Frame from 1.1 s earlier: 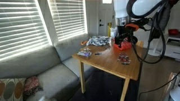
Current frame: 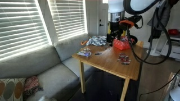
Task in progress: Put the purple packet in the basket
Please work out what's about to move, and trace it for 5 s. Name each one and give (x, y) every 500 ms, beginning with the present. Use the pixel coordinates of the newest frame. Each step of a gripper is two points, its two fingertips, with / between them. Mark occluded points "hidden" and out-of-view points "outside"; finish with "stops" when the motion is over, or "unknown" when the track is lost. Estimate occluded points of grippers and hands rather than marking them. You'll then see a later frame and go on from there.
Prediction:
purple packet: (84, 54) (84, 54) (84, 54) (84, 54) (84, 54) (84, 54) (84, 53) (84, 53) (90, 49) (98, 42) (106, 36)
gripper: (118, 40)/(111, 46) (103, 40)/(97, 47) (101, 42)/(95, 49) (97, 43)/(92, 51) (92, 45)/(87, 54) (88, 48)/(83, 57) (86, 51)/(84, 56) (85, 52)/(84, 54) (84, 51)/(84, 51) (90, 42)/(89, 42) (103, 33)/(103, 33)

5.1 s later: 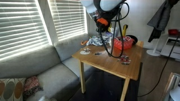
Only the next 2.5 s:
purple packet: (108, 34) (115, 35) (123, 36) (123, 37) (123, 38) (122, 39)
gripper: (108, 32)/(108, 32) (121, 32)/(120, 32) (125, 32)/(125, 32) (124, 35)/(123, 35) (122, 32)/(115, 35) (119, 29)/(109, 36)

